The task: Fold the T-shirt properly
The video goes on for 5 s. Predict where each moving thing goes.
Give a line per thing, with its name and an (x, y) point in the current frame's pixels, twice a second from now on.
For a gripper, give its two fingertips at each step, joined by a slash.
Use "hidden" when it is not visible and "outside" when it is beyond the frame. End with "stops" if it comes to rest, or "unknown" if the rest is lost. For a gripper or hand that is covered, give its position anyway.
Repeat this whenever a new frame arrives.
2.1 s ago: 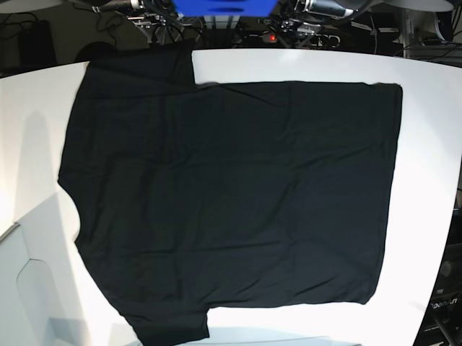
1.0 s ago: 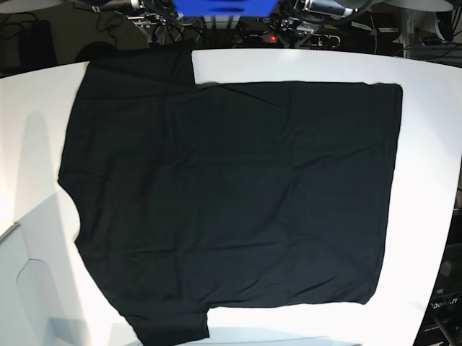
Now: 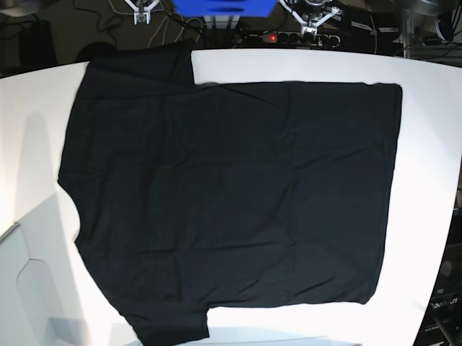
robot's left gripper: (302, 16)/(302, 16) (322, 11)/(321, 11) (324, 24)/(324, 24) (344, 57)/(344, 57) (354, 85)/(352, 85) (394, 110)/(378, 109) (402, 83)/(388, 86) (425, 96)/(408, 102) (433, 93)/(411, 104) (412, 90)/(390, 99) (407, 87)/(389, 94)
robot's right gripper: (152, 3)/(151, 3) (143, 10)/(142, 10) (133, 16)/(131, 16) (126, 54)/(124, 54) (141, 98)/(140, 98) (152, 107)/(144, 108) (146, 123)/(143, 123) (139, 112)/(121, 113) (106, 100)/(86, 99) (99, 98)/(80, 96) (98, 98)/(80, 96)

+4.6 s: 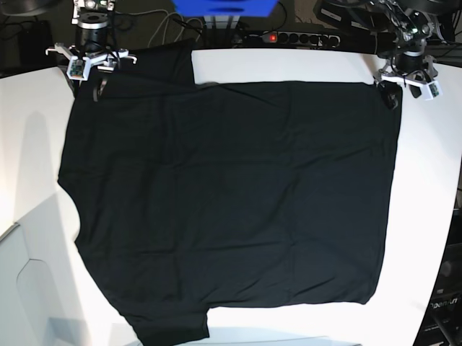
black T-shirt: (222, 187) (222, 187) (222, 187) (222, 187) (222, 187) (222, 187) (222, 187) (223, 186) (223, 185) (224, 185) (224, 199)
robot's left gripper: (412, 91)/(390, 100) (407, 86)/(389, 94) (389, 92)/(386, 93) (388, 93)/(387, 93) (387, 93)/(387, 93) (388, 93)/(388, 93) (388, 93)/(388, 93) (389, 92)/(388, 92) (397, 87)/(396, 87) (404, 92)/(404, 93) (409, 120)/(408, 121)
robot's right gripper: (99, 98)/(80, 96) (98, 98)/(80, 96) (79, 93)/(61, 89) (104, 81)/(81, 78) (107, 80)/(85, 77) (102, 78)/(80, 75) (101, 76)/(80, 72) (108, 76)/(101, 76) (87, 84)/(86, 84) (82, 99)/(81, 99) (87, 141)/(85, 141)

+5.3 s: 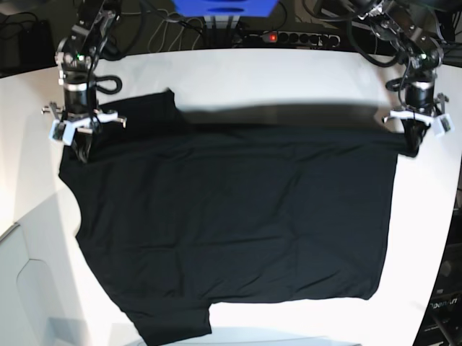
black T-shirt: (224, 210) (224, 221) (224, 226) (224, 226) (223, 229) stops
robot's left gripper: (412, 143)/(411, 143) (402, 177)/(401, 177) (399, 196)/(398, 196) (396, 197)/(395, 198) (397, 214)/(396, 214) (388, 209)/(387, 209) (390, 209)/(383, 212) (413, 198)/(393, 206) (400, 173)/(383, 182) (388, 179)/(387, 180) (389, 178)/(387, 179)
robot's right gripper: (89, 160)/(87, 160) (89, 192)/(87, 192) (99, 218)/(98, 217) (105, 224)/(103, 224) (105, 225)/(103, 225) (103, 225)/(102, 225) (103, 226)/(102, 225) (104, 225)/(102, 225) (107, 226)/(99, 225) (85, 235)/(66, 231) (71, 176)/(53, 171)

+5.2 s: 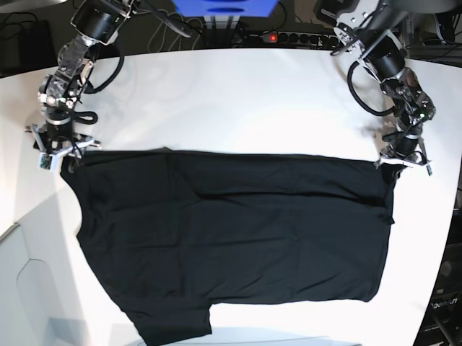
black T-shirt: (222, 231) (222, 229) (226, 232) (232, 237) (235, 231) (238, 224) (240, 206) (242, 169) (240, 153) stops
robot's left gripper: (389, 178)/(387, 179) (391, 176)/(390, 176) (401, 173)/(400, 174) (417, 175)/(415, 175) (417, 161)/(416, 162) (425, 162)/(424, 162) (421, 139)/(419, 139) (424, 105)/(423, 105) (420, 89)/(419, 90) (420, 91)/(419, 91) (426, 88)/(414, 94)
robot's right gripper: (76, 170)/(58, 166) (74, 166)/(68, 164) (56, 184)/(54, 184) (49, 217)/(46, 217) (66, 234)/(63, 234) (57, 239)/(54, 239) (61, 176)/(58, 177) (69, 106)/(67, 106) (70, 90)/(68, 90) (71, 89)/(68, 89) (74, 88)/(61, 88)

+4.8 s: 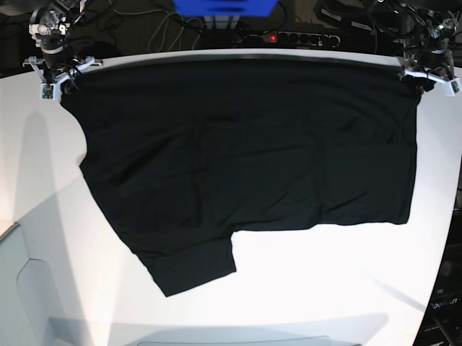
robot's left gripper: (425, 88)/(415, 93) (442, 98)/(430, 104) (458, 132)/(444, 139) (440, 180)/(414, 189) (428, 210)/(404, 219) (422, 209)/(400, 220) (420, 203)/(397, 215) (411, 213)/(389, 224) (410, 214)/(388, 225) (403, 218)/(396, 222) (403, 223)/(403, 223)
robot's right gripper: (71, 90)/(68, 89) (63, 100)/(47, 99) (76, 163)/(55, 162) (136, 236)/(117, 240) (126, 245)/(109, 246) (129, 243)/(112, 242) (125, 241)/(123, 241) stops

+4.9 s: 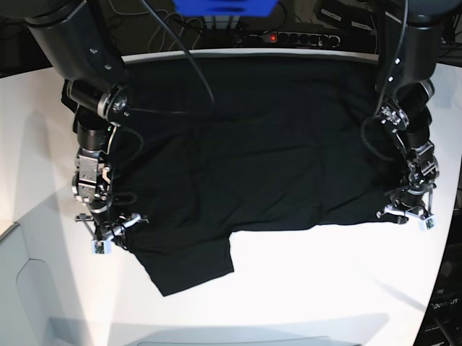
black T-shirt: (239, 151) (241, 152) (244, 147) (245, 131) (239, 120) (236, 115) (235, 114) (235, 111) stops
robot's left gripper: (400, 220)/(400, 220) (406, 228)/(406, 229) (420, 217)/(419, 217) (426, 190)/(425, 190) (427, 149)/(427, 149) (418, 137)/(418, 137) (427, 137)/(427, 138) (430, 128)/(429, 128) (414, 120)/(414, 120) stops
robot's right gripper: (124, 240)/(123, 240) (118, 231)/(116, 231) (103, 223)/(101, 223) (90, 195)/(88, 195) (90, 159)/(88, 159) (91, 141)/(89, 141) (89, 142)/(87, 142) (82, 145)/(80, 145) (87, 141)/(78, 141) (77, 177)/(55, 176) (123, 199)/(104, 200)

